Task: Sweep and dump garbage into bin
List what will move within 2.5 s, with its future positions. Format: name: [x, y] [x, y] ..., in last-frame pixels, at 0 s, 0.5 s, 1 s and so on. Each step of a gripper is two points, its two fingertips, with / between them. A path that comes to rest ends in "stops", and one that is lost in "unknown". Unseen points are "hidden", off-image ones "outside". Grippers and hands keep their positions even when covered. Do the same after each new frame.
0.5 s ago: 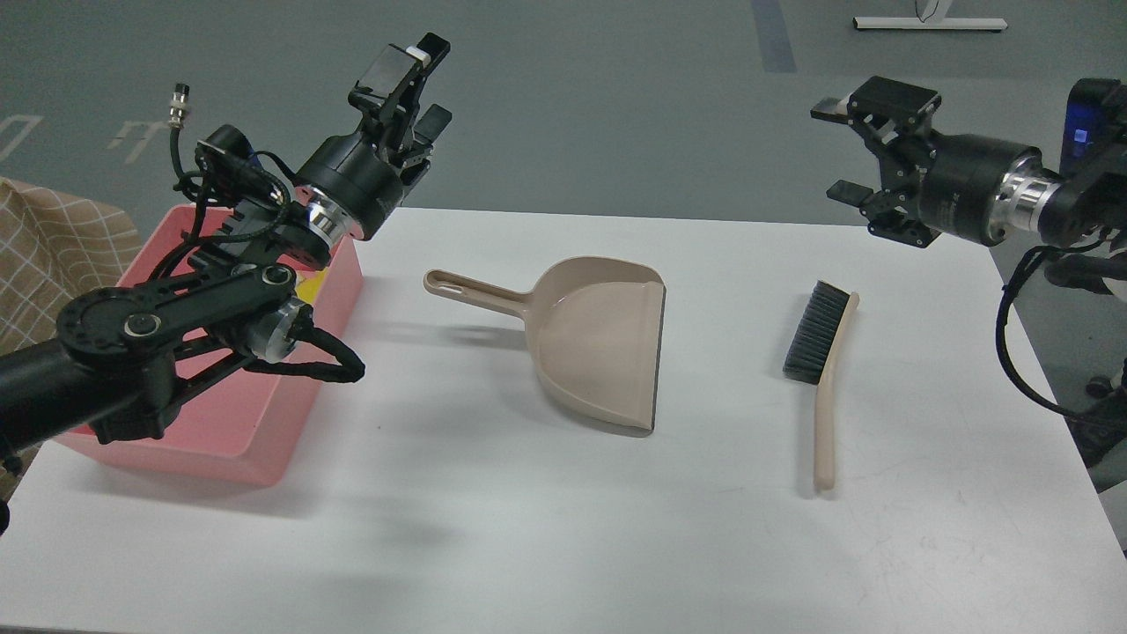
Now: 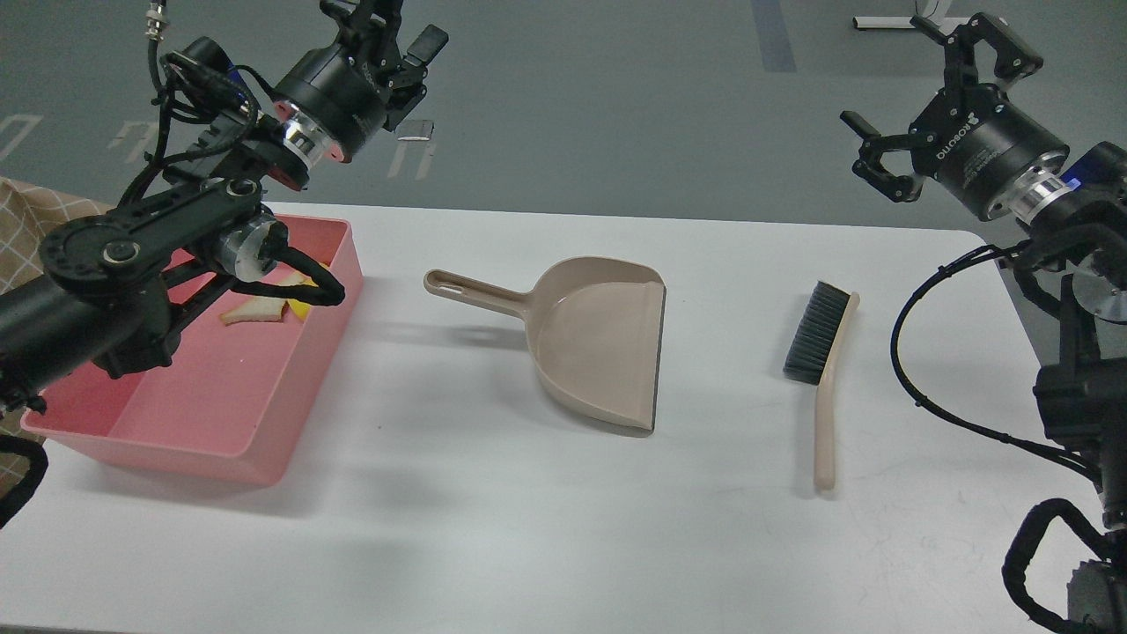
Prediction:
robot's left gripper: outside/[445, 26] outside/[458, 48] outside/[477, 70] [474, 49]/[490, 119] [463, 40]/[479, 108] [452, 34]/[487, 108]
robot's right gripper: [921, 13]/[850, 100] [882, 30]/[815, 99] [782, 53]/[729, 132] [788, 36]/[731, 126] [810, 38]/[740, 126] [872, 25]/[791, 113]

